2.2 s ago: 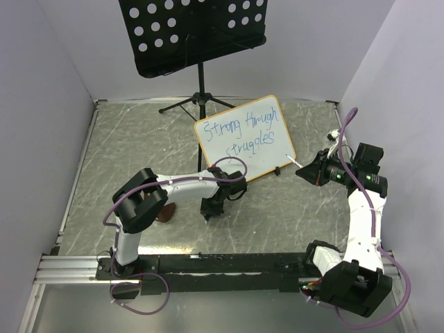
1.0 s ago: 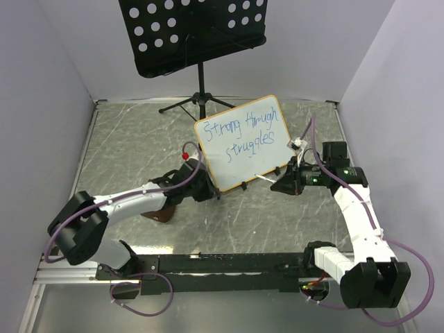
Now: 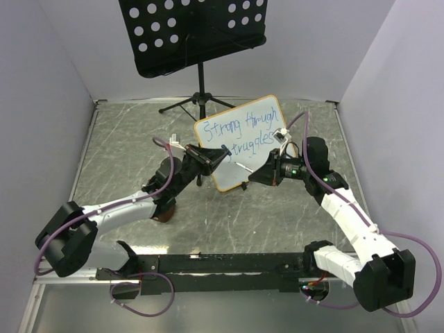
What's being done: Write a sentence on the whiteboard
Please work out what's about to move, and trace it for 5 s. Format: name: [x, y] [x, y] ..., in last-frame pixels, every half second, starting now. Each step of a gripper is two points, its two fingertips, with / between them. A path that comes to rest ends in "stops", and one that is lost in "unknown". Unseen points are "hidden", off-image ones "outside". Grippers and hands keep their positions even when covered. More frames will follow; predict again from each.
white marker pen: [252, 171] [249, 167] [248, 164] [247, 164] [246, 164] [246, 164] [246, 164] [248, 163] [250, 160] [253, 164] [253, 168]
blue marker cap: [226, 150] [226, 150] [226, 150] [226, 151] [226, 151] [225, 151] [226, 151] [232, 152] [239, 145] [245, 146] [245, 150]
robot's left gripper: [227, 151]/[227, 150] [226, 150]/[226, 149] [227, 151]/[227, 150] [227, 151]/[227, 150] [226, 151]/[226, 151] [226, 151]/[226, 150] [227, 152]/[227, 151] [232, 154]/[232, 153] [242, 147]/[243, 146] [251, 161]/[253, 156] [237, 162]/[245, 150]
robot's right gripper: [249, 177]/[249, 176] [246, 172]/[247, 172] [245, 169]/[246, 169] [244, 170]/[244, 170] [244, 170]/[244, 170] [244, 170]/[244, 170] [243, 171]/[244, 170] [243, 168]/[243, 168] [242, 164]/[243, 164] [246, 168]/[247, 168] [244, 173]/[245, 173]

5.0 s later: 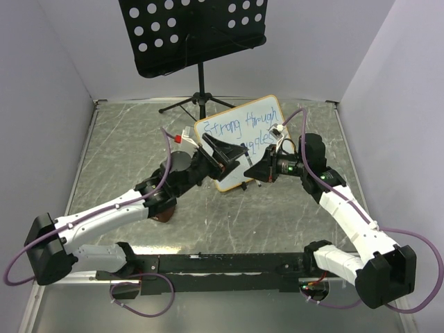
white marker pen: [253, 168] [252, 169] [252, 169] [251, 170] [250, 171] [258, 169] [263, 170] [265, 169] [272, 177] [278, 190] [289, 200]
blue marker cap: [245, 150] [243, 151] [243, 152] [241, 153] [241, 154] [249, 151] [258, 151] [259, 150] [264, 161] [266, 178] [276, 189]
robot's left gripper: [238, 162]/[246, 149] [236, 164]/[248, 156] [242, 154]/[248, 151] [246, 155]/[247, 154] [245, 157]/[246, 157] [254, 155]/[255, 155] [264, 156]/[265, 155] [262, 171]/[271, 166] [241, 171]/[255, 170] [223, 174]/[238, 174] [193, 160]/[212, 158]
robot's right gripper: [244, 173]/[245, 172] [243, 175]/[244, 174] [243, 175]/[244, 174] [243, 176]/[243, 176] [242, 178]/[242, 177] [248, 174]/[249, 174] [255, 174]/[255, 174] [258, 174]/[258, 174] [265, 182]/[265, 182] [271, 196]/[272, 195] [289, 206]/[290, 204]

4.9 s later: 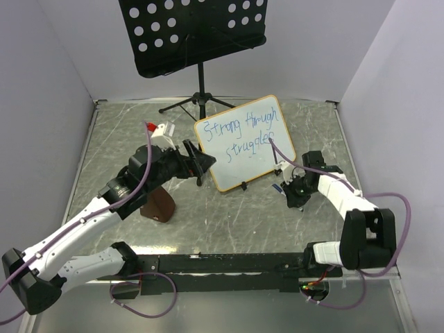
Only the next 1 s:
white marker pen: [289, 199] [284, 206] [280, 212]
blue marker cap: [277, 188] [272, 195] [267, 202]
robot's left gripper: [195, 160]/[214, 159] [181, 158]/[202, 156] [159, 143]/[182, 141]
robot's right gripper: [289, 205]/[290, 204] [291, 192]/[307, 182] [311, 149]/[337, 147]

